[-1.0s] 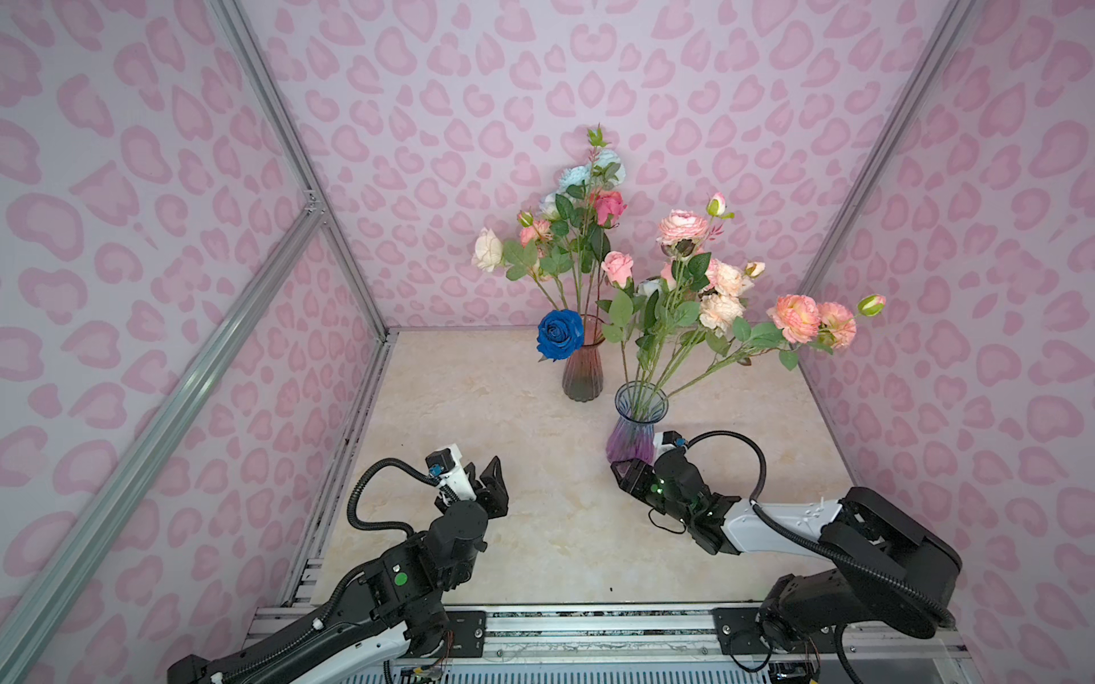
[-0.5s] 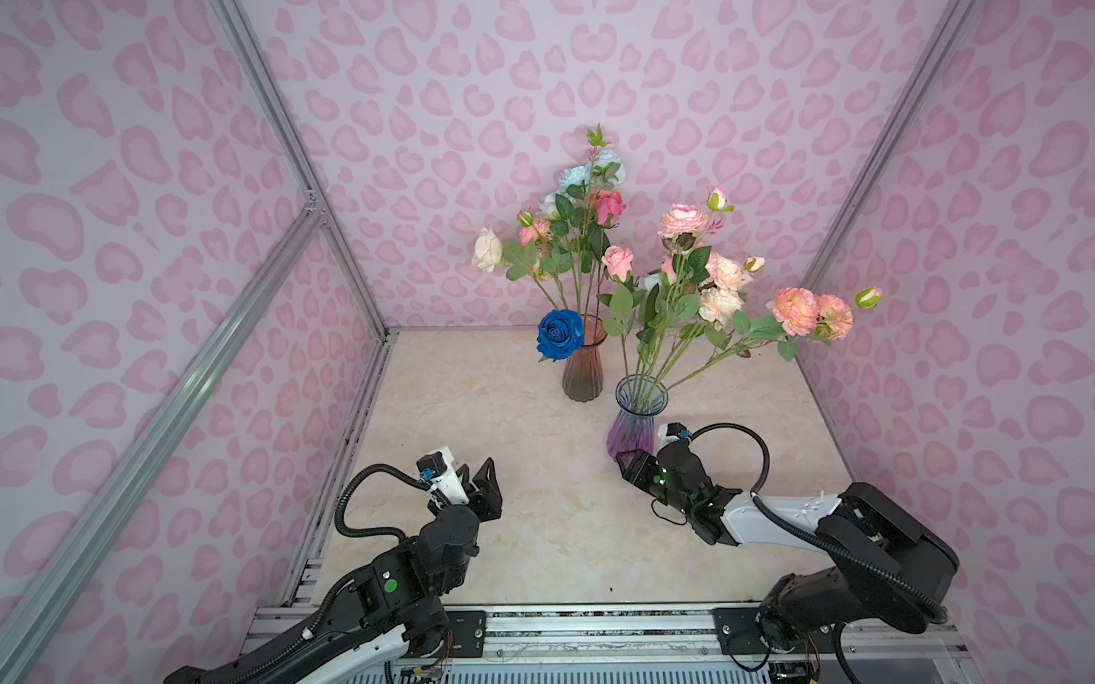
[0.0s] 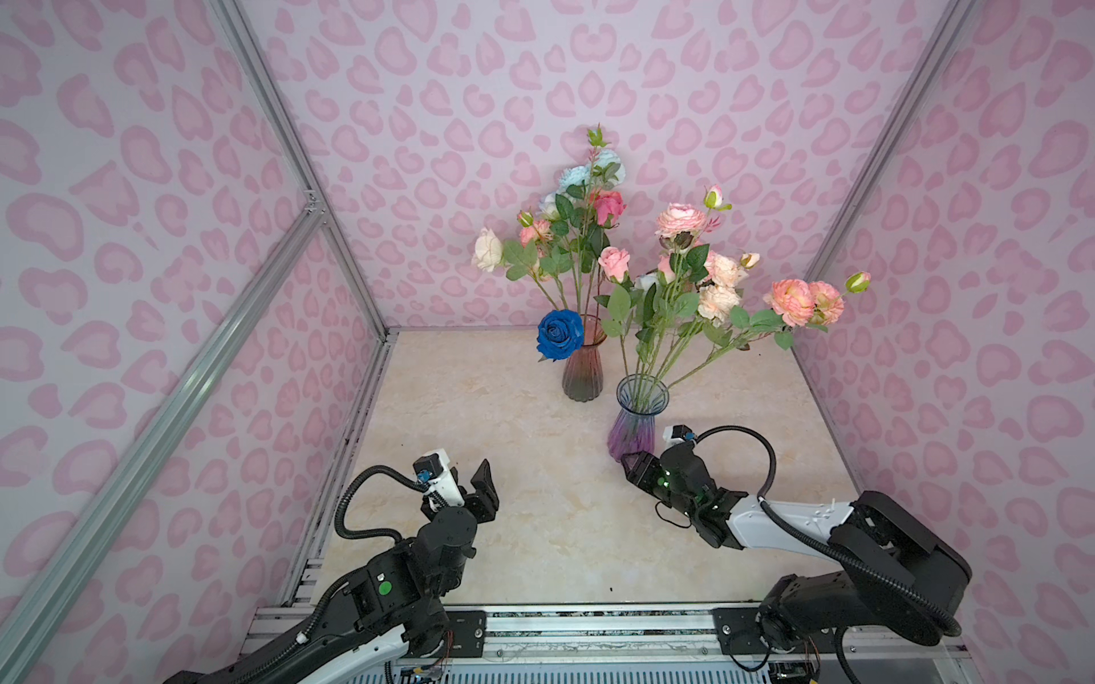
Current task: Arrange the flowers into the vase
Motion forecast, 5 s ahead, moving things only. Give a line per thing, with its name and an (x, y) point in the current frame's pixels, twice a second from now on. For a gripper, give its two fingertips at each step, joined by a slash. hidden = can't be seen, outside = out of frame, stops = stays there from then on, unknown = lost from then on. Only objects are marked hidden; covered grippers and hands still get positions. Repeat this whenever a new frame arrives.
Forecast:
robot's left gripper: (457, 468)/(487, 461) (457, 463)/(493, 459) (463, 455)/(513, 452) (469, 451)/(520, 450) (479, 434)/(528, 442) (434, 428)/(481, 425) (412, 429)/(457, 422) (414, 424)/(456, 418) stops
robot's right gripper: (623, 457)/(640, 467) (637, 469)/(656, 479) (685, 463)/(710, 473) (701, 437)/(746, 448) (725, 430)/(772, 443) (741, 414)/(786, 432) (746, 403)/(793, 420) (730, 415)/(777, 423) (722, 411)/(767, 415) stops

